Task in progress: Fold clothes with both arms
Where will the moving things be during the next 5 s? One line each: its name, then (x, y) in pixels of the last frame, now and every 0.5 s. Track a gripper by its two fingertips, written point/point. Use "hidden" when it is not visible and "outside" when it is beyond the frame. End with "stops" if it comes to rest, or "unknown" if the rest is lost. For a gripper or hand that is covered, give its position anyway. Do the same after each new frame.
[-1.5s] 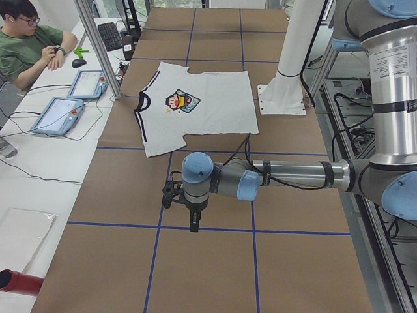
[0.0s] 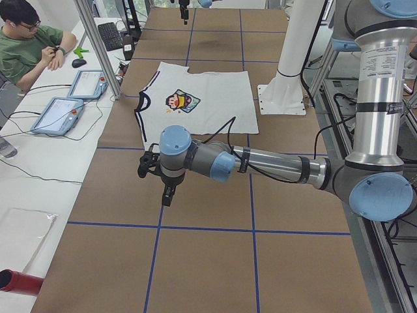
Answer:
robot's left gripper: (167, 201)/(174, 179) (154, 186)/(164, 166) (149, 178)/(158, 158) (148, 174)/(157, 155) (148, 174)/(157, 154) (148, 174)/(156, 155) (148, 174)/(156, 155) (147, 173)/(156, 154) (147, 172)/(156, 152) stops
robot's right gripper: (186, 27)/(183, 21) (175, 39)/(172, 34) (166, 55)/(164, 48) (165, 62)/(163, 55) (163, 65)/(162, 59) (164, 67)/(163, 62) (164, 67)/(163, 64) (163, 67)/(162, 63) stops

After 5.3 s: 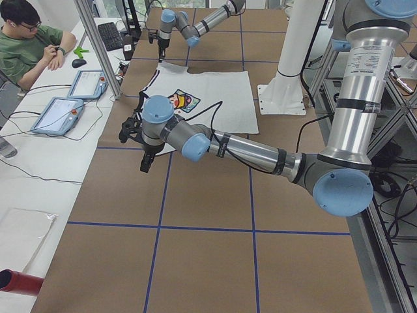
robot's left gripper: (146, 169)/(155, 150) (146, 170)/(154, 151) (146, 170)/(154, 151) (146, 169)/(154, 150) (146, 167)/(154, 149) (146, 167)/(154, 148) (144, 165)/(152, 145) (149, 154)/(154, 136) (143, 154)/(145, 138) (143, 157)/(145, 143) (152, 158)/(153, 146)
robot's right gripper: (161, 63)/(161, 62) (162, 63)/(162, 63) (167, 72)/(167, 72) (159, 77)/(159, 77) (156, 82)/(156, 82) (156, 83)/(156, 83) (156, 82)/(157, 78) (166, 69)/(167, 62) (176, 61)/(177, 55) (182, 58)/(184, 51) (183, 58)/(184, 51)

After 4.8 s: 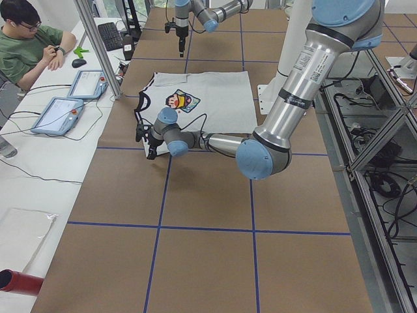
robot's left gripper: (149, 158)/(150, 145) (153, 158)/(153, 149) (151, 159)/(152, 151) (149, 159)/(150, 150) (149, 158)/(149, 150) (149, 158)/(150, 150) (149, 158)/(150, 150) (150, 158)/(151, 150) (150, 158)/(151, 151) (151, 154)/(151, 153) (150, 147)/(150, 147)

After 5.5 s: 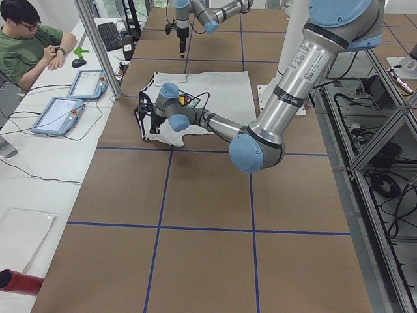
robot's left gripper: (152, 134)/(152, 134) (154, 118)/(153, 118) (150, 115)/(150, 114) (151, 116)/(151, 115) (153, 118)/(152, 107) (162, 122)/(161, 108) (173, 130)/(172, 116) (187, 139)/(188, 124) (192, 139)/(193, 124) (197, 136)/(198, 120) (201, 133)/(201, 118)
robot's right gripper: (183, 58)/(185, 52) (184, 59)/(185, 52) (183, 59)/(185, 53) (184, 59)/(185, 53) (183, 60)/(185, 53) (184, 60)/(185, 54) (187, 62)/(189, 55) (199, 63)/(200, 57) (211, 64)/(212, 57) (225, 68)/(226, 62) (237, 75)/(237, 68)

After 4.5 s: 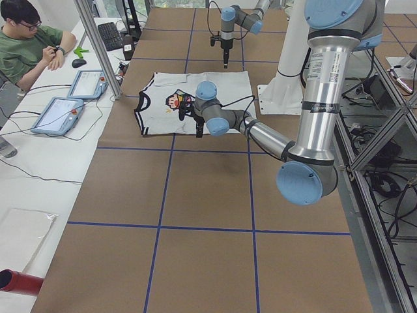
robot's right gripper: (225, 68)/(226, 62) (237, 75)/(237, 68) (241, 73)/(241, 66) (243, 73)/(243, 66) (245, 75)/(244, 68) (244, 77)/(244, 69) (244, 76)/(244, 71) stops

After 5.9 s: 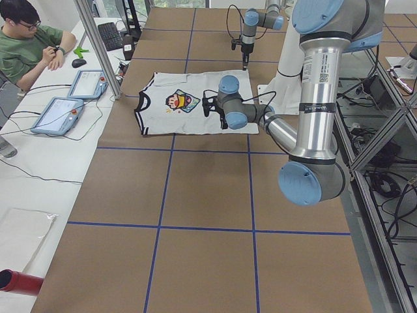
robot's left gripper: (223, 127)/(220, 112) (247, 127)/(242, 113) (256, 132)/(251, 120) (258, 136)/(253, 125) (258, 136)/(254, 127) (257, 135)/(254, 129) (256, 133)/(255, 131) (256, 132)/(256, 131) (256, 128)/(255, 127) (258, 119)/(258, 118) (264, 113)/(264, 112)
robot's right gripper: (244, 71)/(244, 71) (245, 71)/(245, 71) (245, 72)/(245, 72) (245, 72)/(245, 72) (245, 72)/(245, 72) (245, 72)/(245, 72) (245, 72)/(245, 72) (245, 72)/(245, 71) (245, 70)/(245, 70) (250, 63)/(250, 63) (254, 55)/(254, 55)

